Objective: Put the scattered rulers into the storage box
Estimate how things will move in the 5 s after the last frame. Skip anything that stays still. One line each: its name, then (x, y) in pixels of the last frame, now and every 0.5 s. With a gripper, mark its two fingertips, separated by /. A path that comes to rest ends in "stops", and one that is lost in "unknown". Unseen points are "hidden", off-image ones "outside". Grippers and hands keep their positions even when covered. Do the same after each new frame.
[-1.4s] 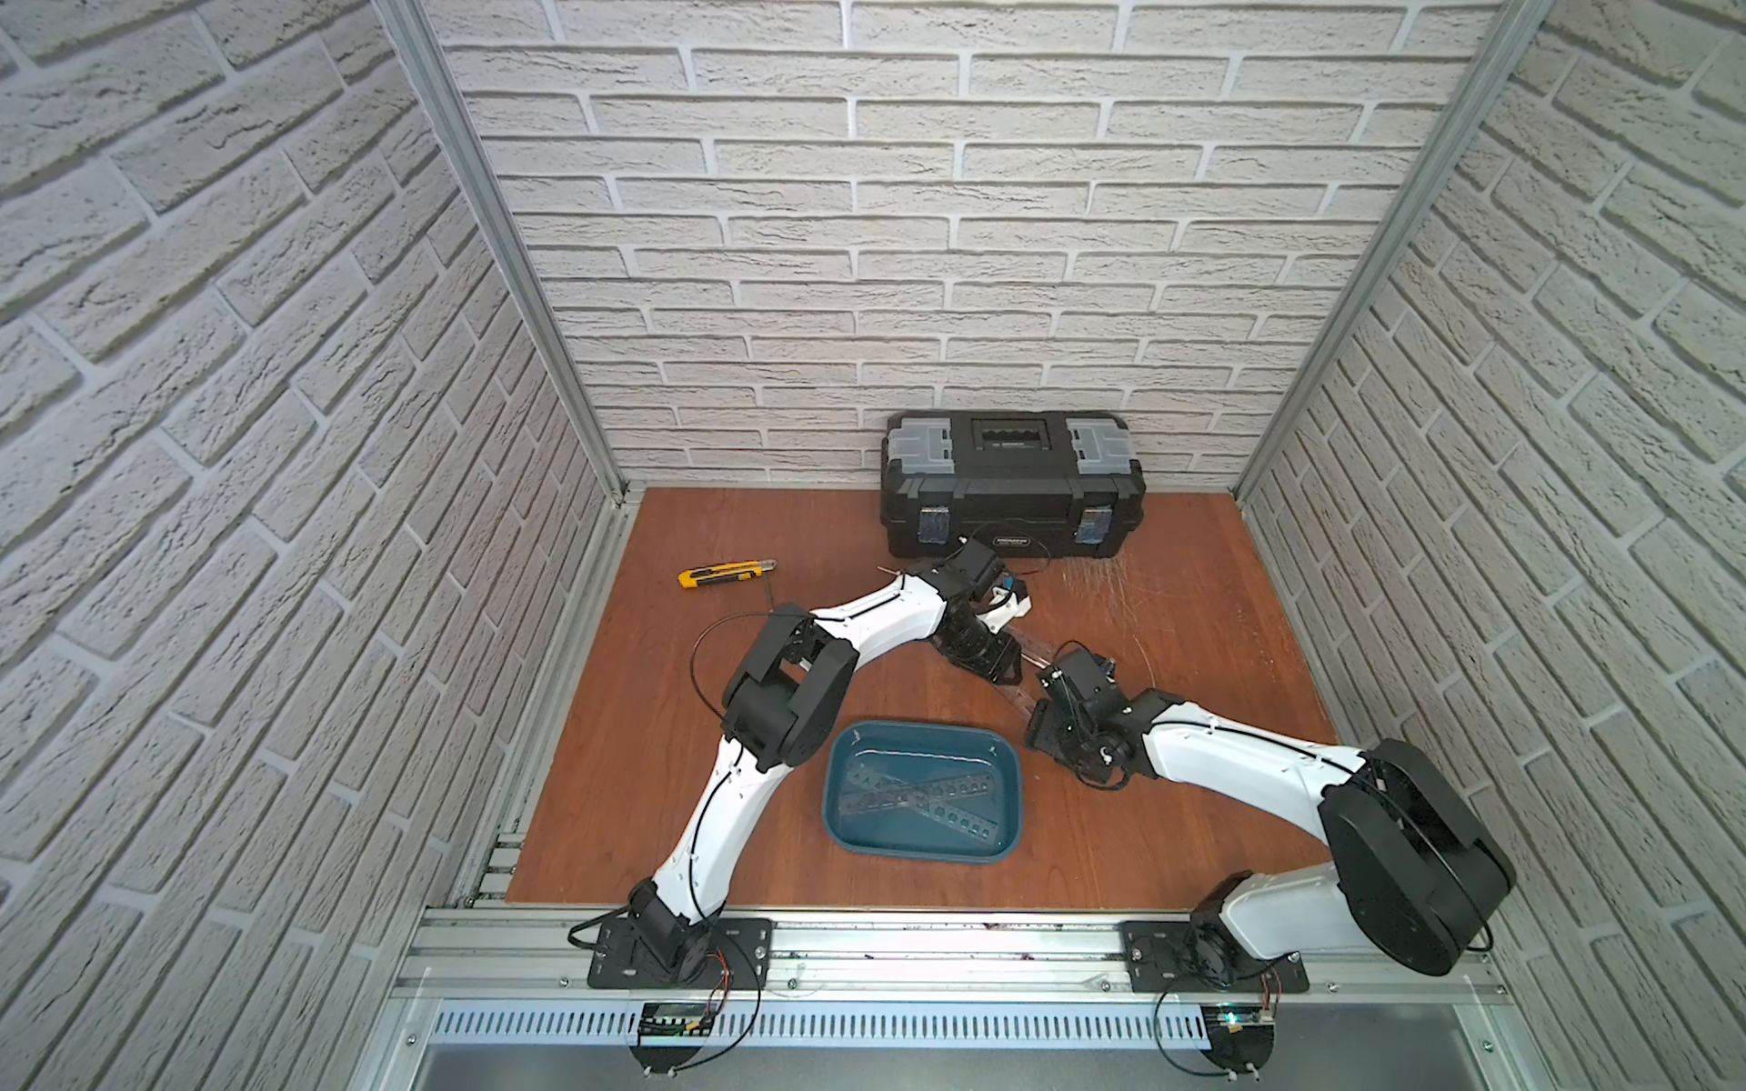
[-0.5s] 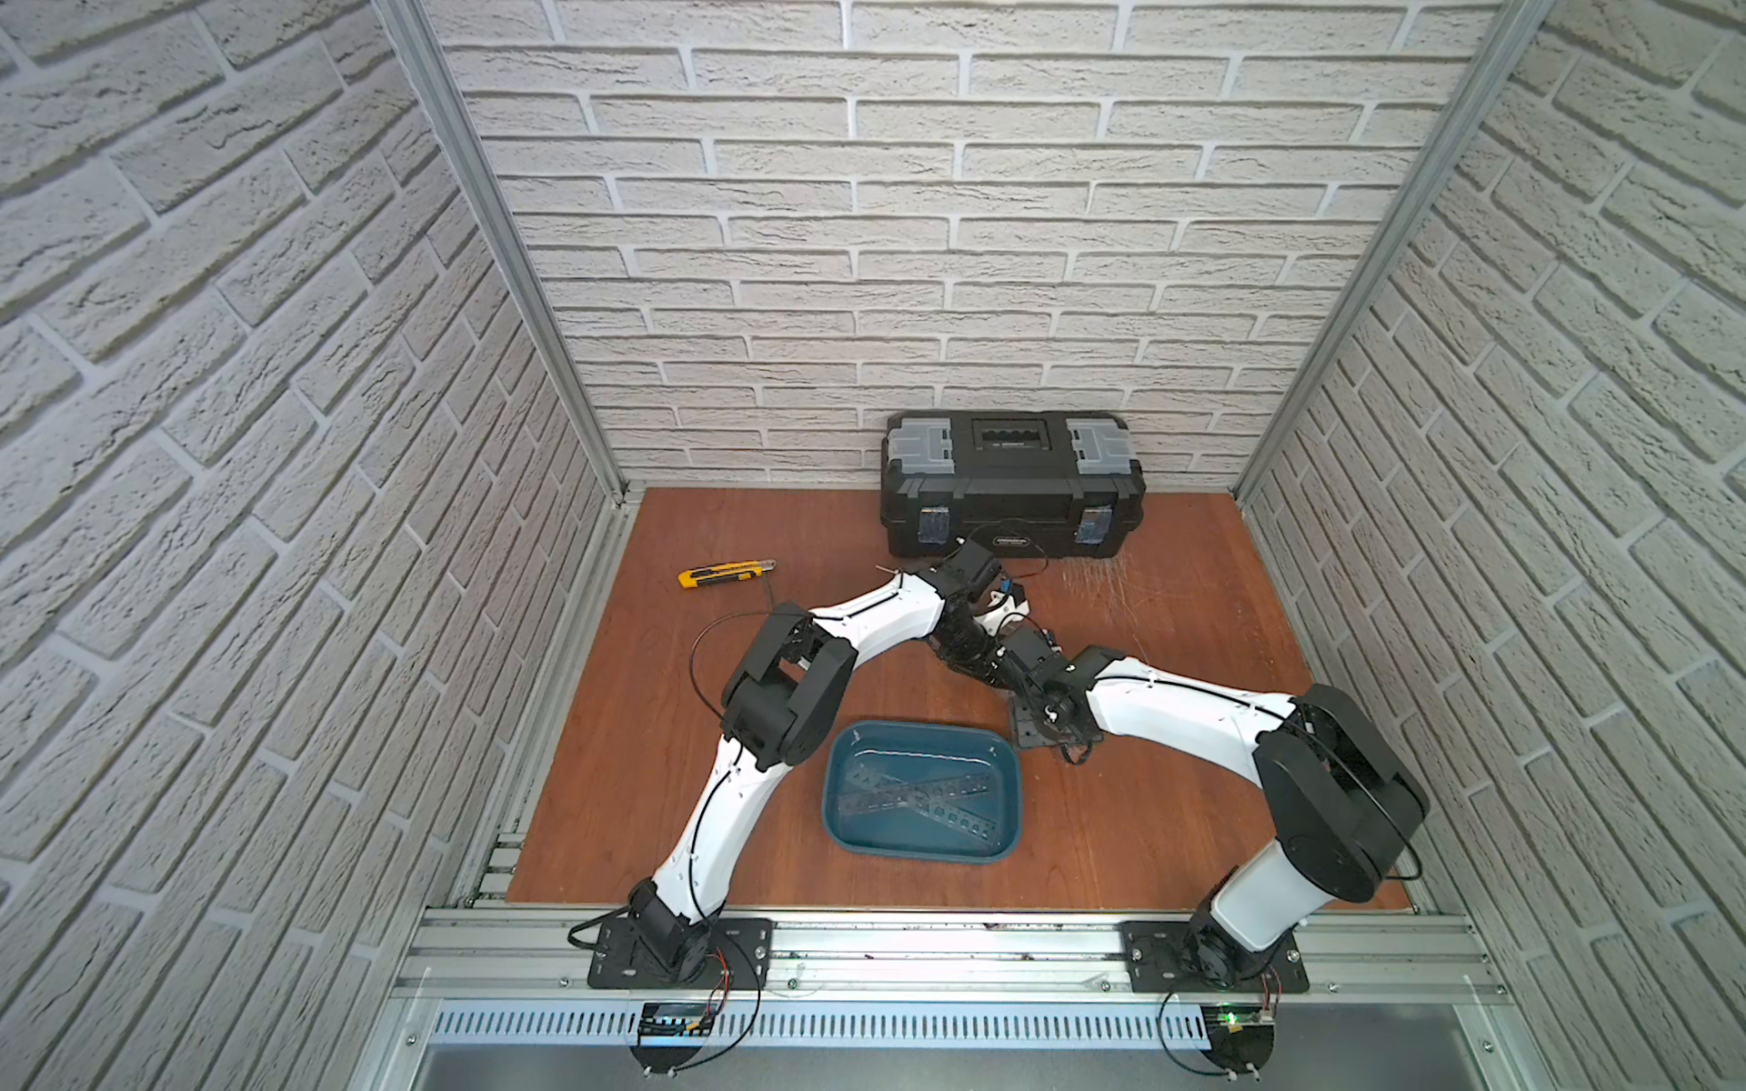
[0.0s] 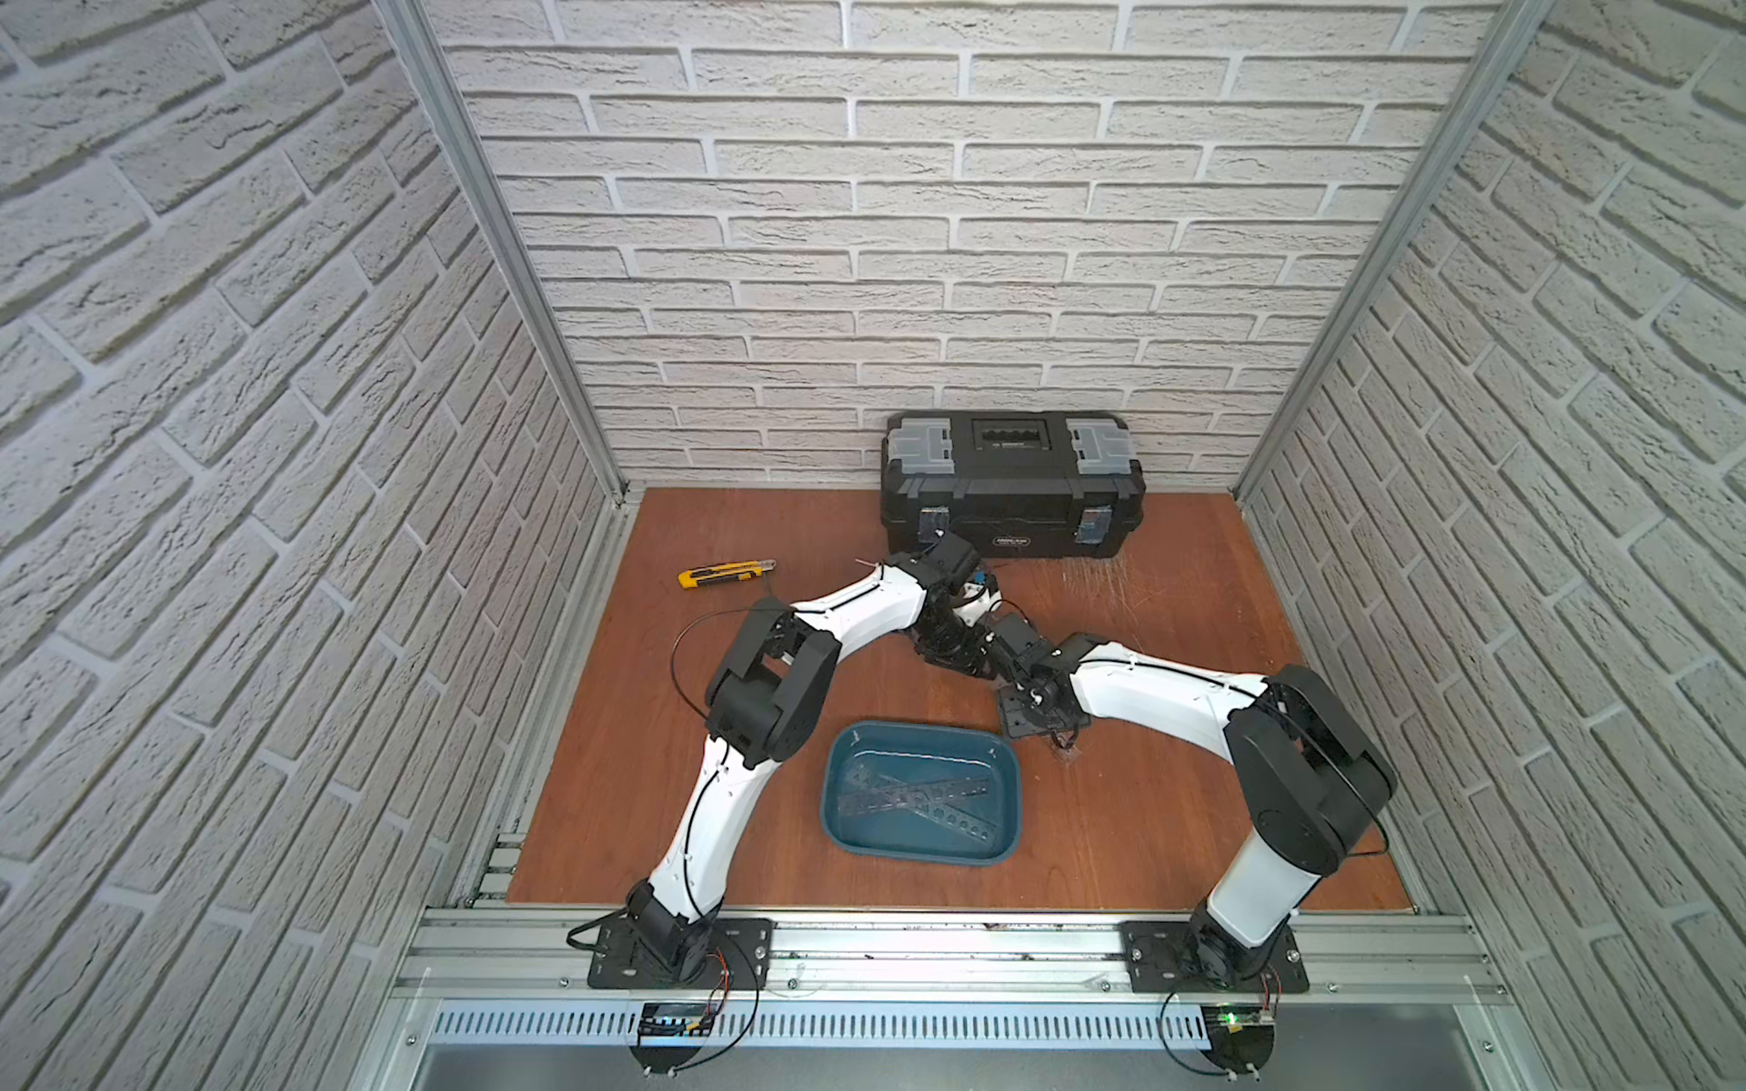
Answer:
left gripper: (985, 674)/(993, 666) (967, 671)/(975, 662) (949, 667)/(957, 659) (941, 665)/(949, 657) (946, 663)/(954, 655) (971, 671)/(979, 663) (951, 668)/(959, 660) (931, 664)/(940, 656) (964, 669)/(972, 661) (997, 675)/(1005, 667) (1023, 679)/(1031, 671)

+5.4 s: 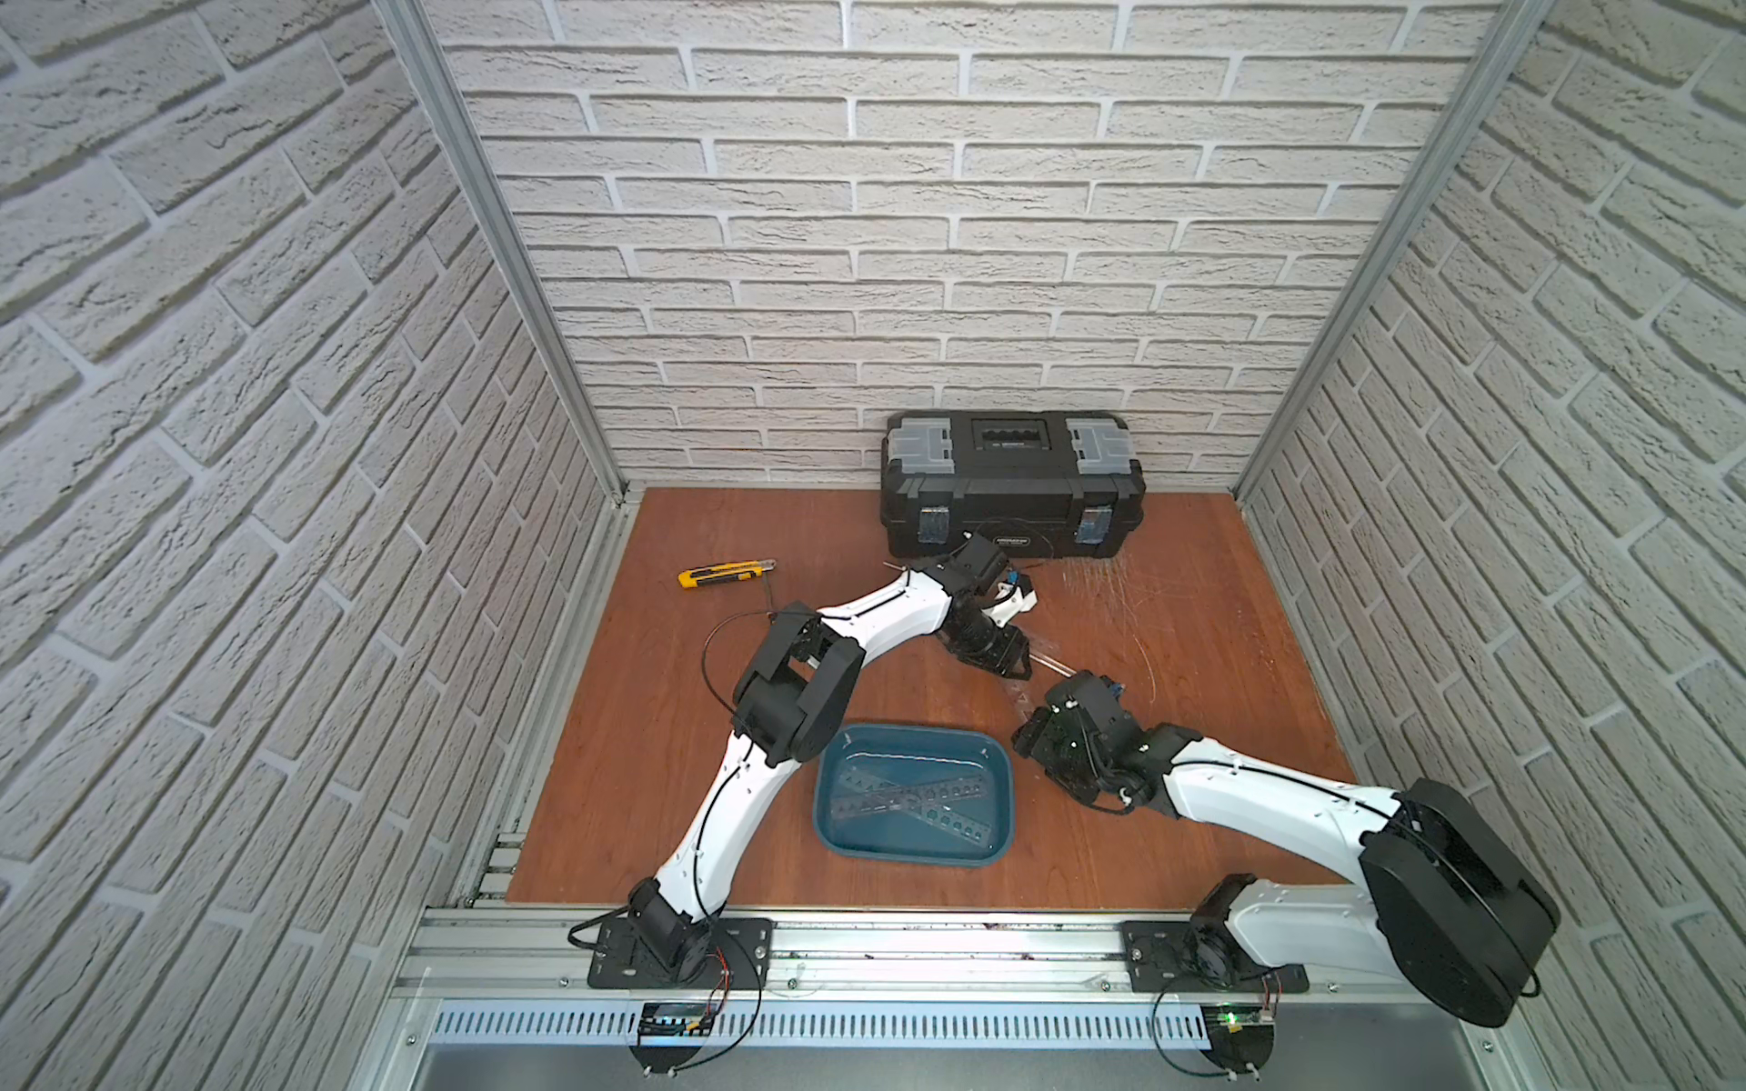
right gripper: (1012, 739)/(1020, 750) (1009, 731)/(1018, 745) (1017, 739)/(1025, 749) (1029, 750)/(1038, 757) (1037, 757)/(1047, 763) (1042, 759)/(1052, 766) (1048, 761)/(1056, 769) (1036, 730)/(1044, 738) (1029, 715)/(1037, 723) stops

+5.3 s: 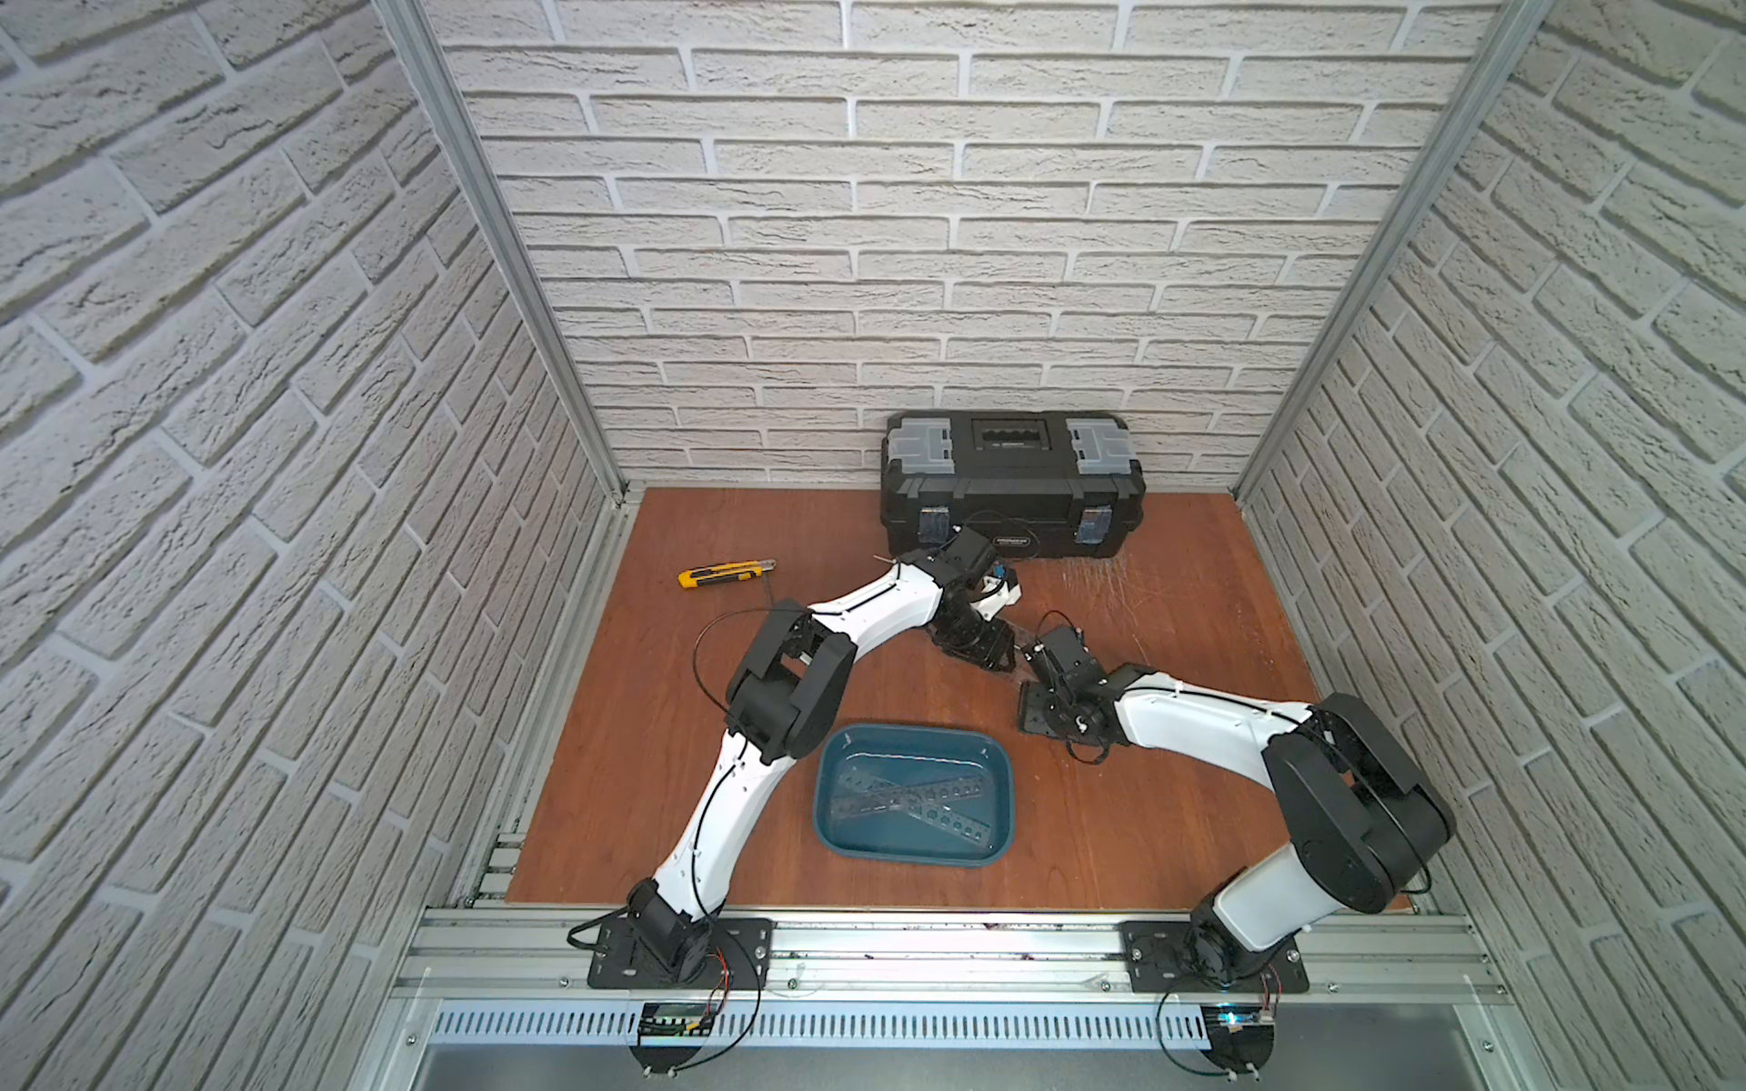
short clear ruler: (1034, 701) (1034, 701) (1031, 701) (1029, 703) (1035, 699) (976, 690) (939, 726) (913, 773) (897, 803) stops
left gripper: (1007, 671)/(1015, 663) (1007, 671)/(1015, 663) (1005, 669)/(1013, 661) (992, 664)/(1000, 656) (924, 584)/(930, 574) (880, 600)/(886, 589) (868, 616)/(874, 606) (861, 627)/(868, 616) (865, 622)/(874, 611) (895, 601)/(902, 591) (922, 596)/(927, 588)
right gripper: (1020, 726)/(1031, 731) (1017, 724)/(1027, 730) (1011, 730)/(1020, 734) (1011, 748)/(1019, 749) (1030, 751)/(1038, 751) (1003, 754)/(1012, 754) (976, 777)/(985, 776) (951, 805)/(961, 803) (962, 770)/(974, 769) (1008, 682)/(1020, 685) (1014, 663)/(1025, 666)

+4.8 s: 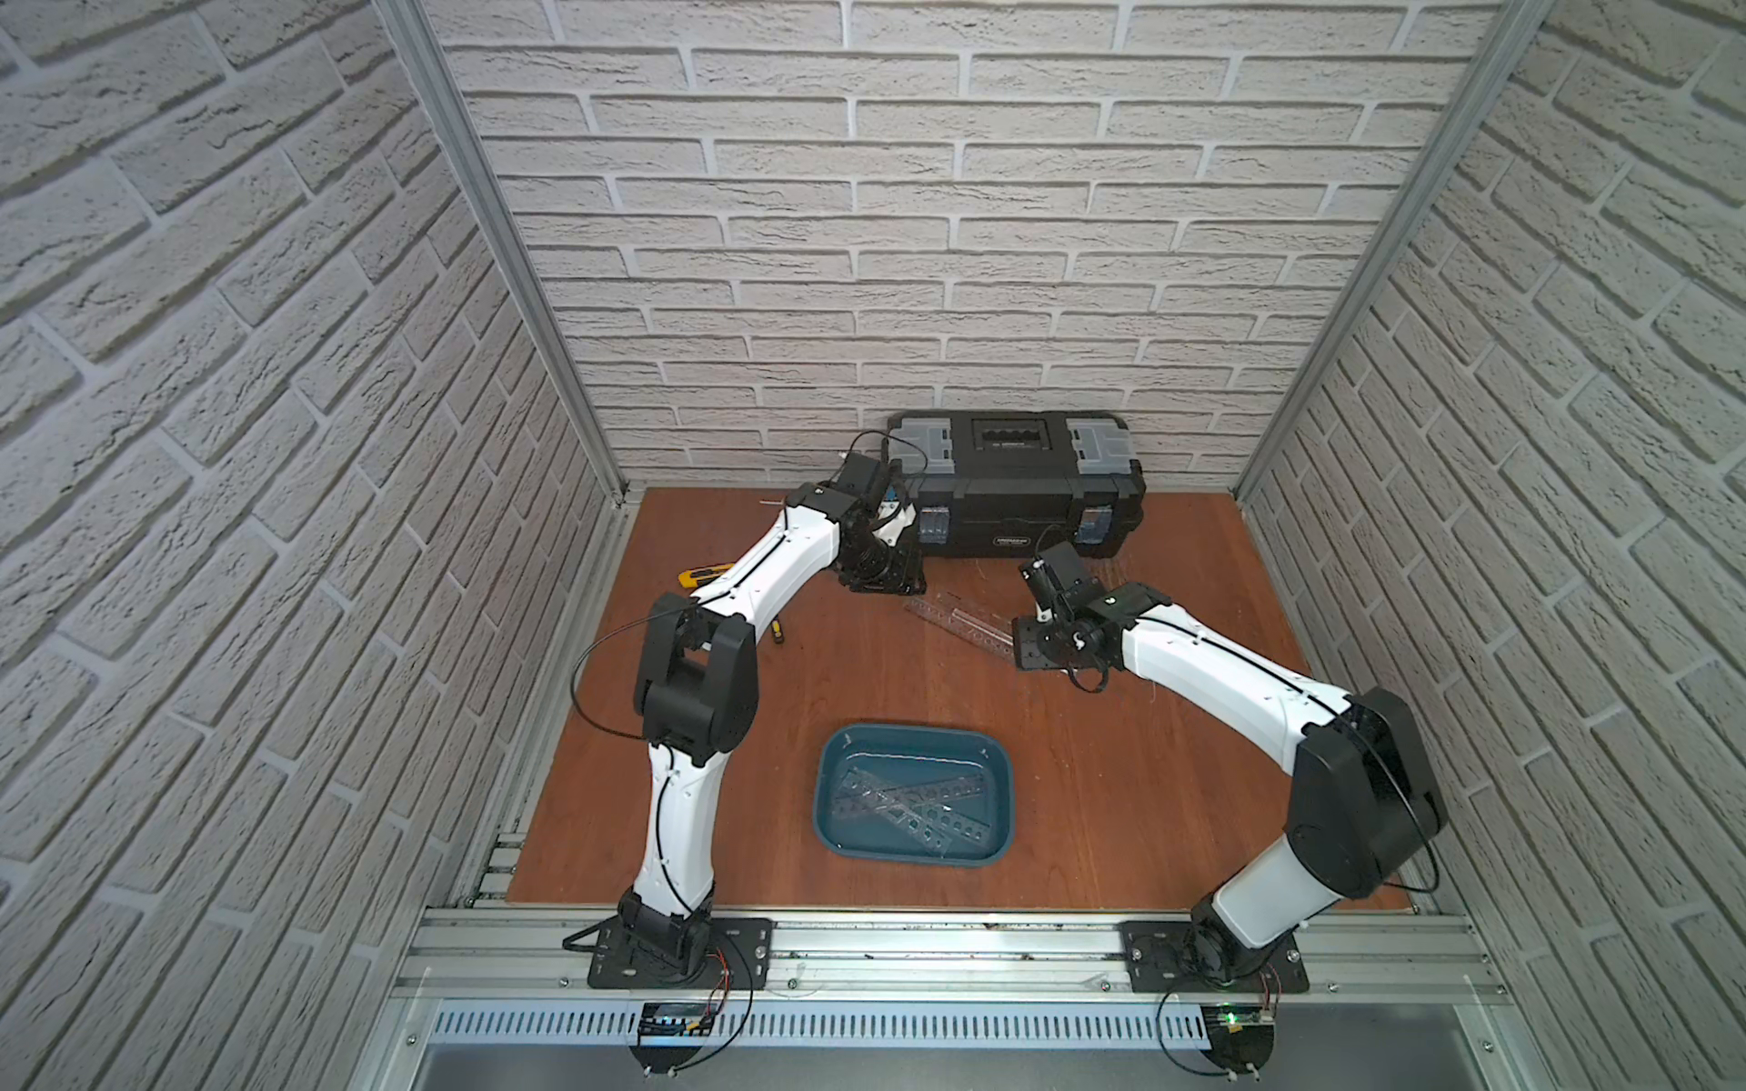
long clear ruler with white edges: (993, 630) (1007, 638) (1011, 641) (1012, 641) (1012, 639) (1025, 636) (1027, 628) (1019, 621) (978, 638) (933, 679) (915, 738)
left gripper: (919, 595)/(925, 586) (925, 597)/(930, 589) (927, 604)/(933, 596) (927, 609)/(933, 600) (927, 611)/(935, 602) (930, 611)/(938, 603) (932, 614)/(938, 603) (926, 600)/(934, 589) (900, 605)/(908, 594) (870, 600)/(876, 589) (853, 613)/(861, 602)
right gripper: (1018, 666)/(1029, 668) (1009, 660)/(1020, 663) (1021, 662)/(1032, 665) (1026, 664)/(1034, 667) (1028, 672)/(1036, 673) (1022, 698)/(1030, 698) (1018, 705)/(1026, 704) (1034, 697)/(1042, 695) (1018, 716)/(1026, 712) (990, 747)/(999, 742) (978, 798)/(986, 792)

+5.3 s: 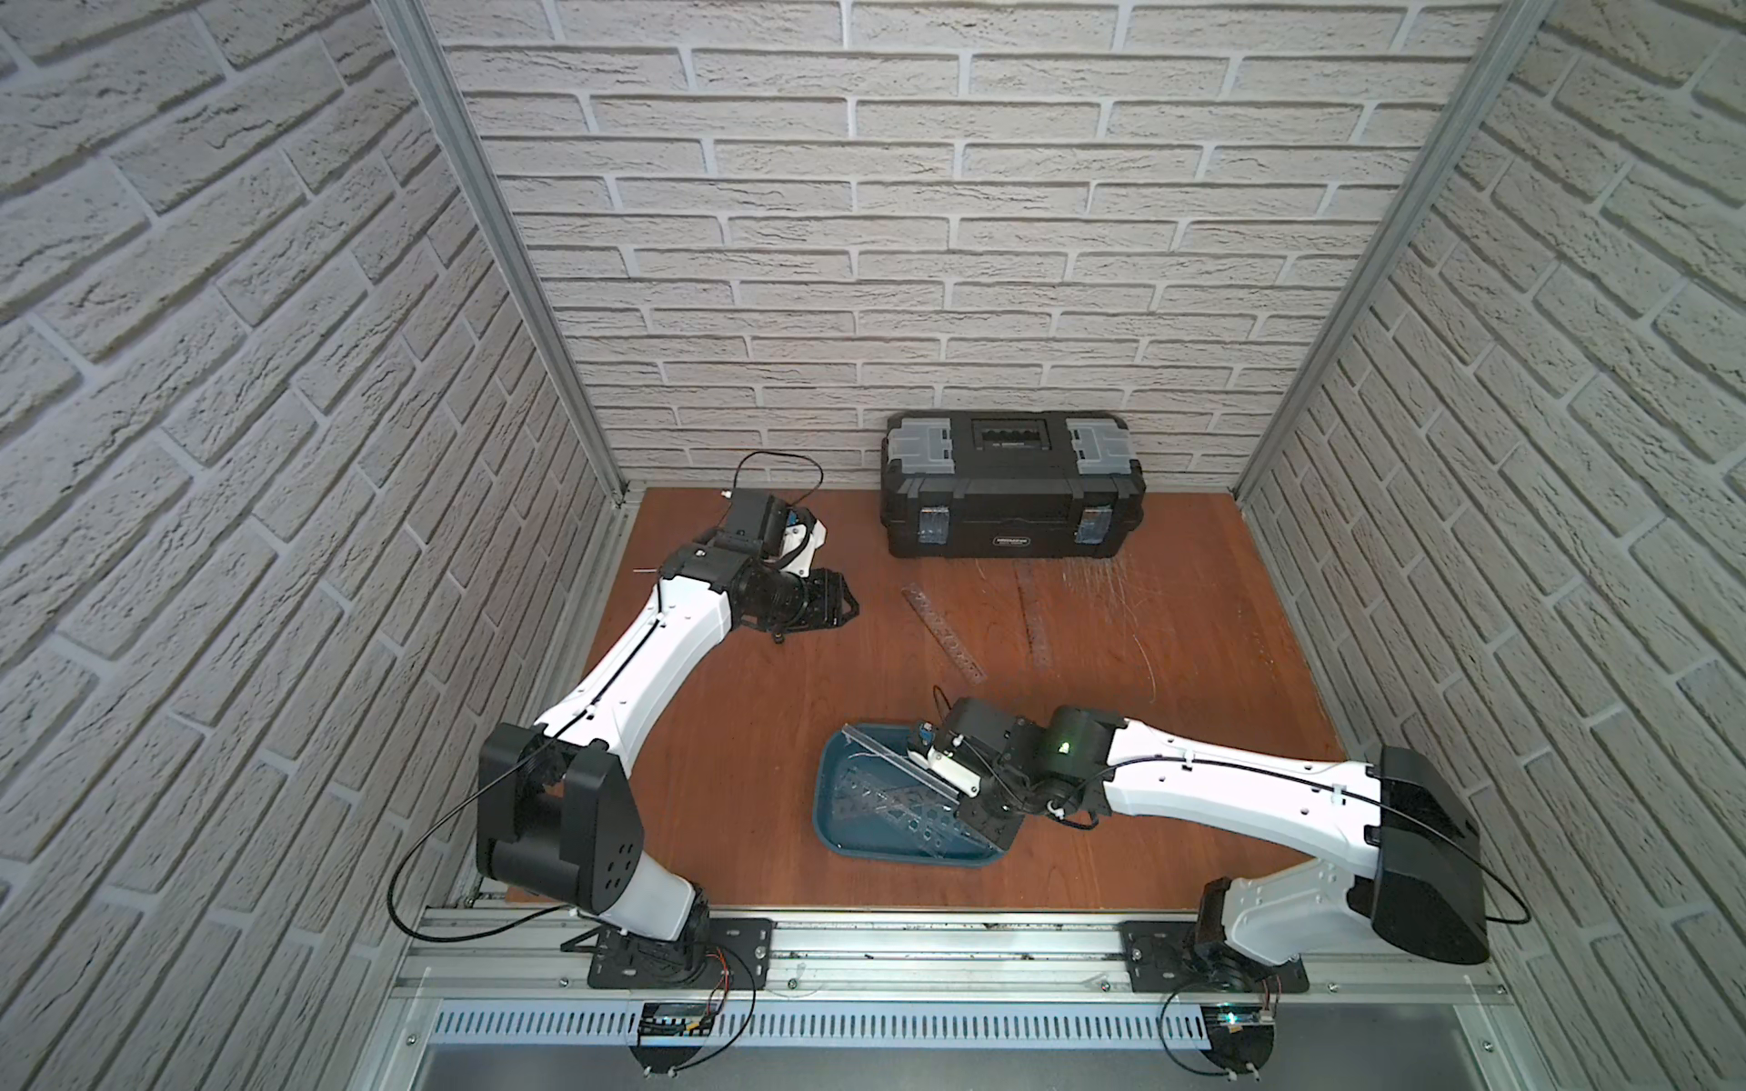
clear stencil ruler: (947, 636) (947, 636) (947, 636) (947, 636) (947, 636) (947, 636) (945, 636) (944, 636) (944, 636) (952, 641) (968, 668)
left gripper: (851, 619)/(859, 608) (851, 619)/(859, 608) (856, 595)/(864, 584) (868, 570)/(876, 559) (870, 584)/(878, 576) (870, 586)/(878, 578) (869, 594)/(875, 586) (868, 600)/(873, 592) (868, 600)/(875, 592) (873, 589)/(881, 581) (889, 596)/(897, 588)
right gripper: (969, 824)/(977, 818) (963, 829)/(974, 821) (971, 752)/(983, 748) (958, 682)/(971, 682) (958, 679)/(971, 679) (933, 657)/(947, 657) (933, 654)/(945, 654) (934, 653)/(944, 652) (937, 656)/(946, 654) (947, 666)/(955, 663) (967, 693)/(975, 688)

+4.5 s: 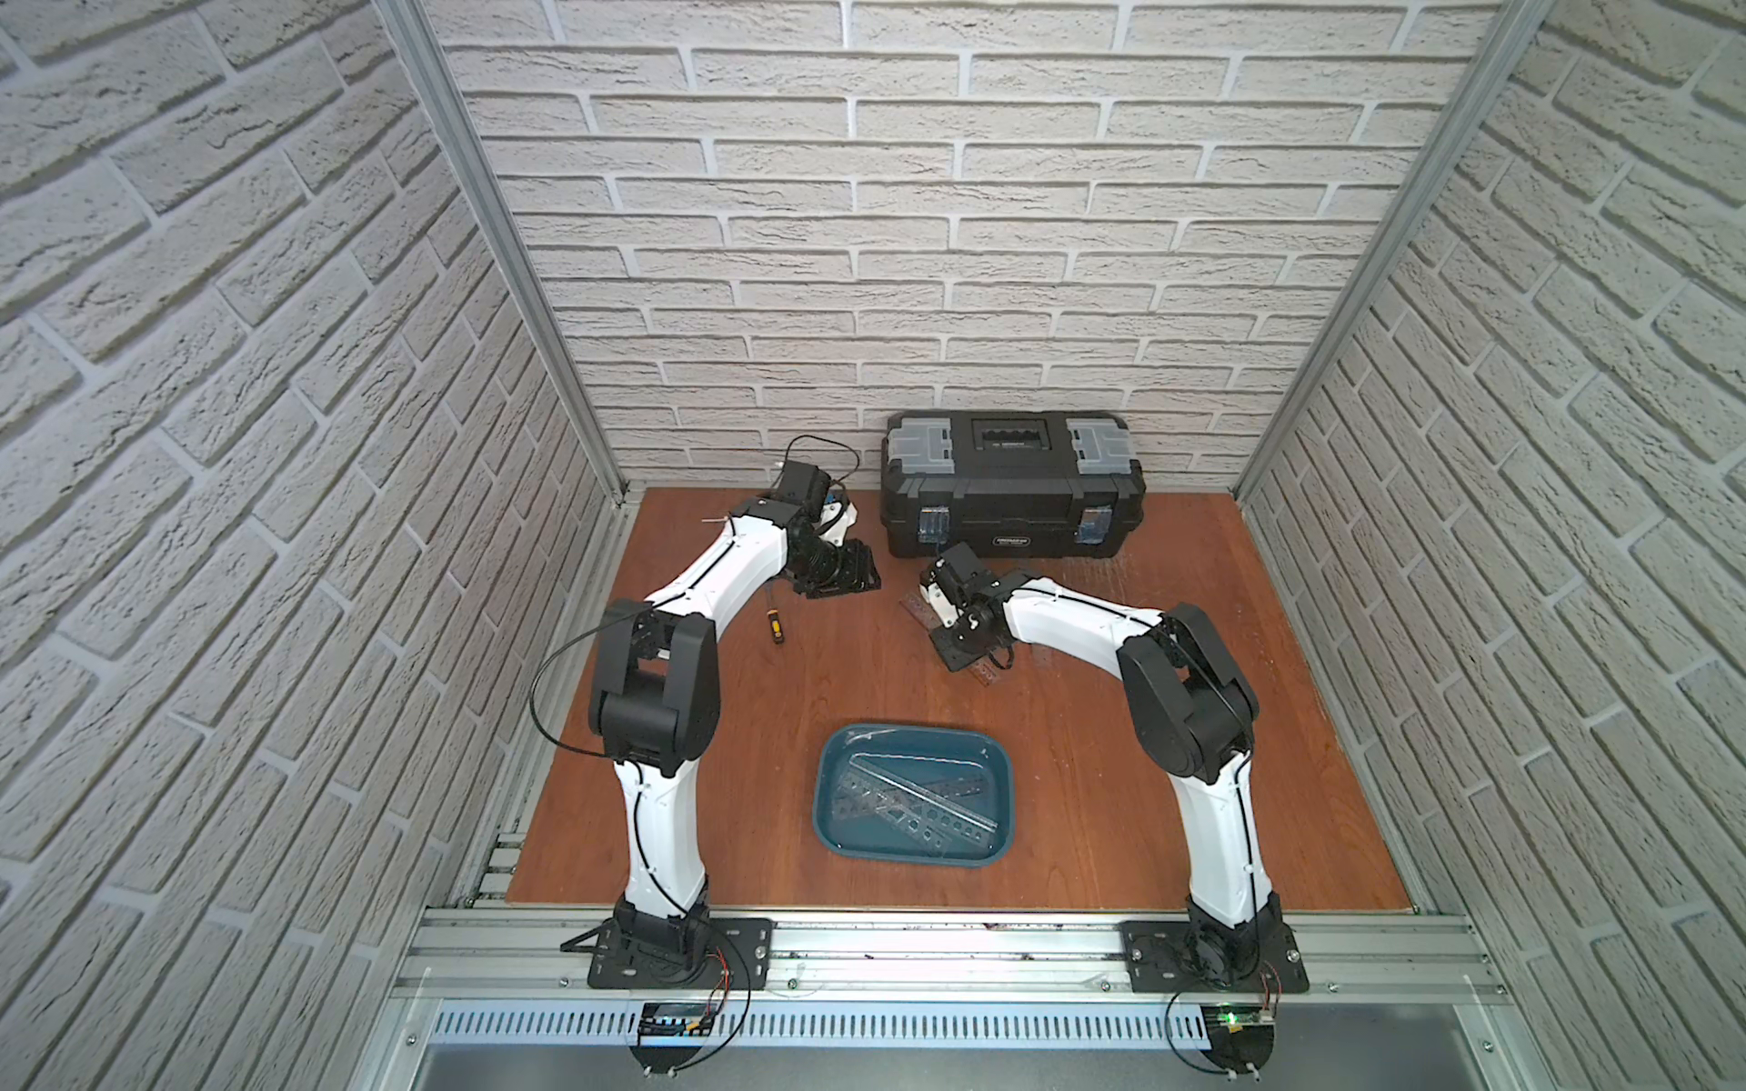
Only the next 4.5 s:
clear stencil ruler: (952, 641) (968, 668) (973, 676) (974, 676) (974, 676) (974, 676) (974, 676) (979, 668) (988, 652) (990, 641)
left gripper: (873, 589)/(881, 581) (889, 596)/(897, 588) (920, 615)/(926, 607) (936, 630)/(944, 622) (932, 641)/(941, 633) stops
right gripper: (947, 666)/(955, 663) (967, 693)/(975, 688) (973, 685)/(984, 686) (1002, 715)/(1009, 724) (1001, 713)/(1009, 723) (997, 711)/(1005, 722) (994, 706)/(1002, 717) (993, 687)/(999, 698) stops

